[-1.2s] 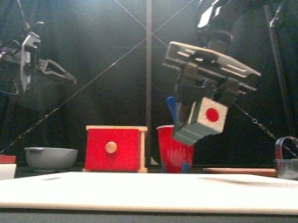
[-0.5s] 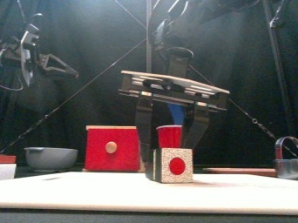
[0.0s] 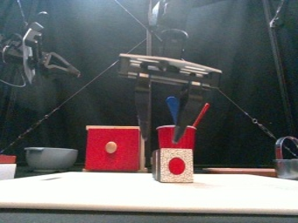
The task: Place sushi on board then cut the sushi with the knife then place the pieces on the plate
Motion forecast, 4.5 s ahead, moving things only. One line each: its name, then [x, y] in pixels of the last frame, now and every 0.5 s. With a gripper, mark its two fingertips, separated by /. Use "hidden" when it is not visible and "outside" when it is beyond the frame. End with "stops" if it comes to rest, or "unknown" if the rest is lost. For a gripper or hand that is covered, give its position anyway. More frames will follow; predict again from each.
robot's left gripper: [77, 72]/[77, 72] [80, 64]/[80, 64] [81, 64]/[81, 64] [79, 66]/[79, 66] [78, 69]/[78, 69] [77, 70]/[77, 70] [77, 72]/[77, 72] [76, 73]/[76, 73] [74, 78]/[74, 78] [73, 78]/[73, 78]
robot's right gripper: [146, 136]/[183, 141] [194, 97]/[223, 102] [237, 105]/[244, 105] [229, 104]/[222, 96] [217, 109]/[205, 99] [209, 119]/[195, 109] [203, 118]/[195, 113] [203, 109]/[196, 106] [207, 108]/[200, 106] [204, 111]/[197, 109]

